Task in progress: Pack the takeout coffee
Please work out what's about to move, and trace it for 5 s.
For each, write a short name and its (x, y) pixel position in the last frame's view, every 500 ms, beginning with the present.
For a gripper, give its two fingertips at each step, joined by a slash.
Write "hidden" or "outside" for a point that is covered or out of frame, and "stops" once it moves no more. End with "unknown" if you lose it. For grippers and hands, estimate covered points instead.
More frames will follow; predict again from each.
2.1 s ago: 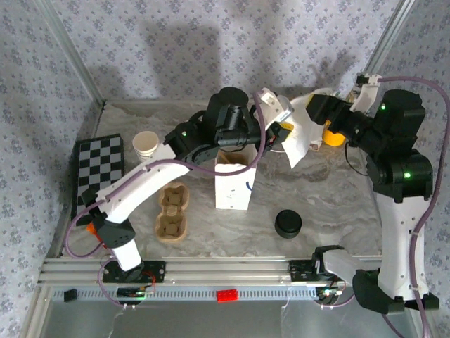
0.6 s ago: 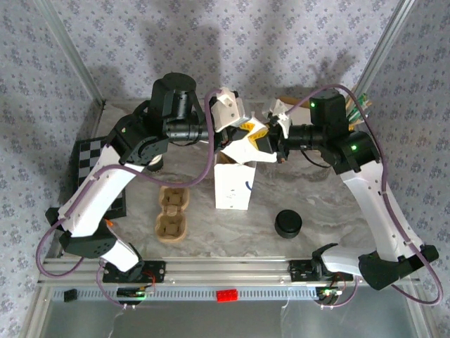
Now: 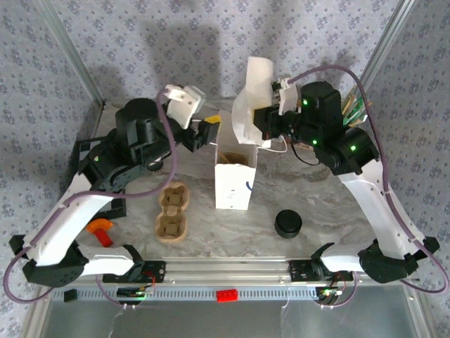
white paper napkin: (253, 104) (244, 117) (241, 131) (238, 144) (238, 145) (239, 146) (240, 147) stops
robot's left gripper: (198, 103)/(217, 116) (184, 123)/(203, 127) (184, 124)/(203, 127) (182, 124)/(201, 126) (181, 124)/(200, 126) (180, 122)/(199, 124) (179, 120)/(198, 121) (179, 120)/(198, 121) (188, 122)/(208, 130) (183, 128)/(206, 136) (174, 127)/(198, 134)
robot's right gripper: (253, 113)/(254, 113) (236, 121)/(237, 120) (230, 133)/(230, 133) (227, 135)/(241, 131) (236, 140)/(243, 138) (239, 141)/(246, 139) (238, 132)/(245, 130) (237, 126)/(246, 124) (303, 119)/(319, 126) (305, 138)/(317, 151) (304, 139)/(310, 148)

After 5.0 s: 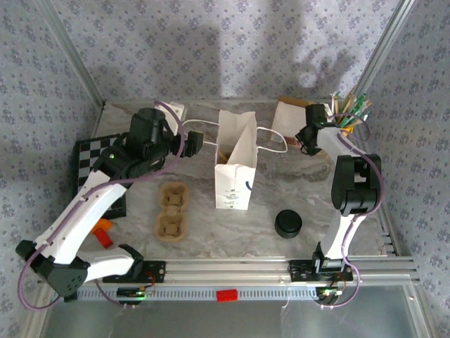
white paper napkin: (297, 122) (296, 122) (296, 122) (299, 120) (309, 121) (320, 121) (312, 122) (305, 109) (306, 110) (275, 123) (263, 131)
robot's left gripper: (174, 127)/(198, 134) (170, 126)/(195, 132) (171, 126)/(195, 133) (166, 119)/(192, 126) (210, 132)/(234, 147) (267, 134)/(289, 153) (274, 129)/(295, 149) (291, 128)/(299, 135) (282, 118)/(283, 118) (254, 104)/(254, 104) (247, 112)/(247, 112)
robot's right gripper: (303, 139)/(310, 148) (306, 136)/(312, 143) (311, 136)/(311, 136) (315, 117)/(316, 118) (320, 116)/(320, 116) (325, 111)/(325, 111) (318, 104)/(319, 104) (306, 101)/(306, 101) (306, 105)/(309, 106) (298, 125)/(313, 122) (267, 137)/(285, 119)

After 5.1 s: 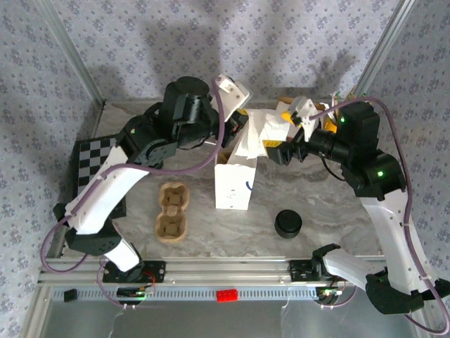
white paper napkin: (262, 132) (253, 141) (245, 132) (242, 103) (237, 124) (238, 144) (241, 146) (243, 144) (241, 144) (240, 146) (239, 147)
robot's left gripper: (245, 113)/(245, 113) (245, 117)/(245, 117) (214, 95)/(229, 106) (171, 108)/(193, 114) (175, 117)/(196, 121) stops
robot's right gripper: (264, 141)/(282, 117) (249, 142)/(255, 122) (248, 120)/(249, 119) (246, 94)/(246, 94) (240, 121)/(240, 121) (232, 118)/(249, 114) (237, 134)/(242, 133) (257, 125)/(277, 122) (254, 132)/(254, 132) (242, 140)/(244, 139) (237, 136)/(245, 133)

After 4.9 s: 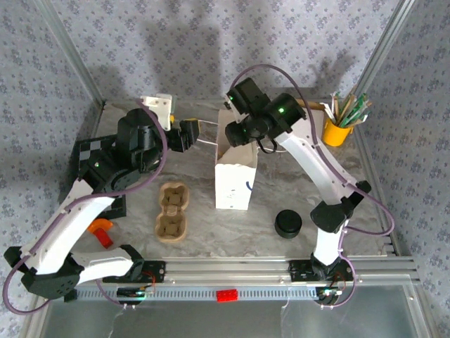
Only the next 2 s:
robot's left gripper: (172, 118)/(193, 121) (171, 118)/(192, 120) (163, 118)/(184, 119) (96, 176)/(119, 161) (107, 191)/(131, 182)
robot's right gripper: (233, 137)/(245, 132) (237, 144)/(237, 144) (236, 129)/(252, 123) (321, 150)/(349, 160) (320, 171)/(344, 179)

